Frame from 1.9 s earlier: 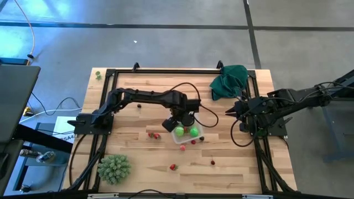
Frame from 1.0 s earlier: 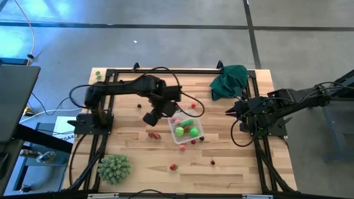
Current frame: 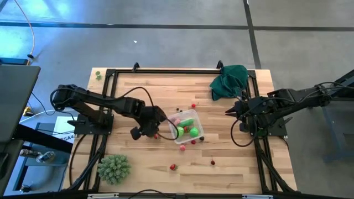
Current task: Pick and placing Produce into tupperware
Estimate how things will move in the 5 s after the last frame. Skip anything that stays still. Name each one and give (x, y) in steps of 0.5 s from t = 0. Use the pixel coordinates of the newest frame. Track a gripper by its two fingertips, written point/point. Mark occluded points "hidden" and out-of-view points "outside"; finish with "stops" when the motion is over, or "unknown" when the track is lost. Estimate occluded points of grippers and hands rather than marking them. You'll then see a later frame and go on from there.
robot's left gripper: (159, 131)/(154, 134) (162, 131)/(157, 135) (161, 132)/(154, 138) (160, 135)/(154, 140) (160, 135)/(155, 140) (159, 136)/(155, 139) (160, 136)/(157, 139) (162, 135)/(158, 138) (177, 124)/(173, 128) (184, 117)/(181, 122) (182, 123)/(178, 127)

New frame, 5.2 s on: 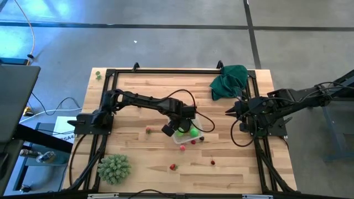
robot's left gripper: (181, 123)/(178, 127) (182, 123)/(179, 127) (182, 123)/(178, 129) (176, 118)/(173, 124) (162, 110)/(159, 116) (150, 120)/(148, 126) (144, 123)/(146, 127) (146, 120)/(150, 122) (147, 120)/(152, 122) (143, 130)/(149, 130) (145, 130)/(150, 129)

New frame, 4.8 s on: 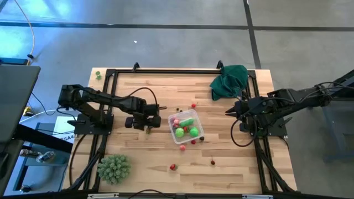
robot's left gripper: (144, 131)/(150, 130) (144, 129)/(152, 129) (144, 130)/(152, 130) (145, 131)/(151, 131) (145, 132)/(151, 132) (146, 132)/(151, 132) (146, 132)/(151, 132) (152, 126)/(156, 126) (166, 110)/(171, 111) (178, 119)/(182, 120) (178, 123)/(183, 125)

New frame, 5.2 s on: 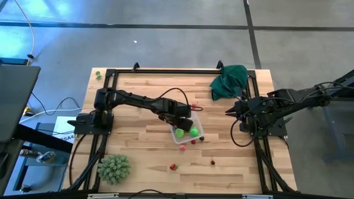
robot's left gripper: (178, 124)/(182, 126) (178, 124)/(182, 127) (178, 122)/(184, 127) (175, 117)/(181, 122) (147, 108)/(153, 110) (140, 105)/(146, 108) (135, 103)/(141, 105) (138, 105)/(143, 107) stops

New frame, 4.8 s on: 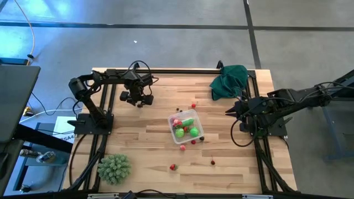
robot's left gripper: (136, 107)/(142, 108) (136, 106)/(142, 106) (136, 106)/(142, 106) (136, 107)/(142, 108) (137, 107)/(141, 108) (137, 108)/(141, 108) (141, 104)/(144, 104) (163, 92)/(166, 94) (176, 112)/(179, 115) (177, 123)/(180, 126) (178, 122)/(181, 126)

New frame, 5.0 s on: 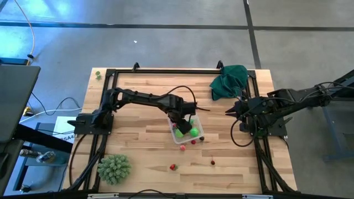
robot's left gripper: (178, 122)/(181, 126) (178, 123)/(182, 129) (176, 112)/(180, 118) (169, 102)/(170, 108) (172, 103)/(171, 108) (172, 100)/(170, 105) (165, 92)/(164, 98) (164, 129)/(161, 135) (167, 159)/(163, 164) (170, 169)/(166, 173) (174, 162)/(171, 167)

